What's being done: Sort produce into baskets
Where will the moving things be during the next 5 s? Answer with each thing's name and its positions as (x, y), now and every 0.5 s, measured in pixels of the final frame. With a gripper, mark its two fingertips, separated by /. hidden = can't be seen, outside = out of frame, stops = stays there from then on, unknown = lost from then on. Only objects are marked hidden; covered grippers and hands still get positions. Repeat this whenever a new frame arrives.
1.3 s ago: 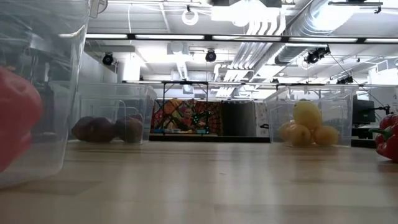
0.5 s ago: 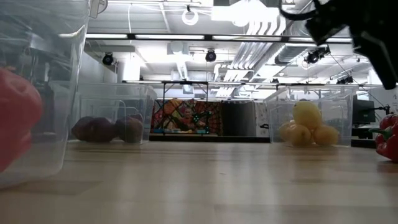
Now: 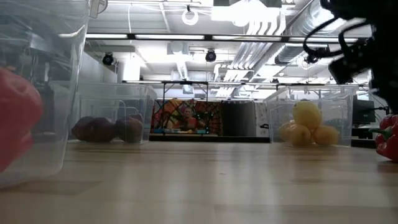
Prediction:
red bell pepper with green stem: (393, 138) hidden hidden hidden hidden hidden hidden hidden hidden (1, 39) (0, 42)
robot's right gripper: outside outside (259, 18)/(265, 39) outside outside outside outside outside outside outside outside

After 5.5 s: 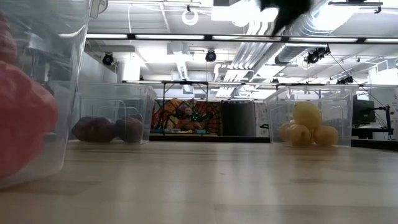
red bell pepper: hidden hidden hidden (377, 106) hidden (10, 2) hidden hidden hidden hidden hidden
robot's left gripper: outside outside outside outside outside outside outside outside outside (139, 13)/outside (120, 20)/(120, 19)
robot's right gripper: (256, 17)/(267, 36) outside outside outside outside/(240, 14) outside outside (247, 3)/(257, 23) outside/(323, 26) outside/(312, 11) outside/(306, 10)

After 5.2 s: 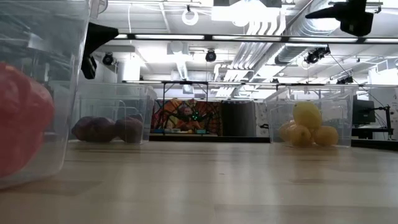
robot's left gripper: (119, 22)/(119, 21) (119, 22)/(119, 22) (119, 24)/(119, 24) (119, 27)/(119, 27) (117, 31)/(117, 31) (103, 53)/(103, 53) (103, 48)/(103, 48) stops
robot's right gripper: outside/(306, 13) outside/(296, 12) outside/(292, 28) (305, 61)/(292, 80) (331, 125)/(324, 140) (321, 68)/(310, 91) (327, 26)/(311, 53) (327, 37)/(311, 63) (328, 47)/(310, 59) stops

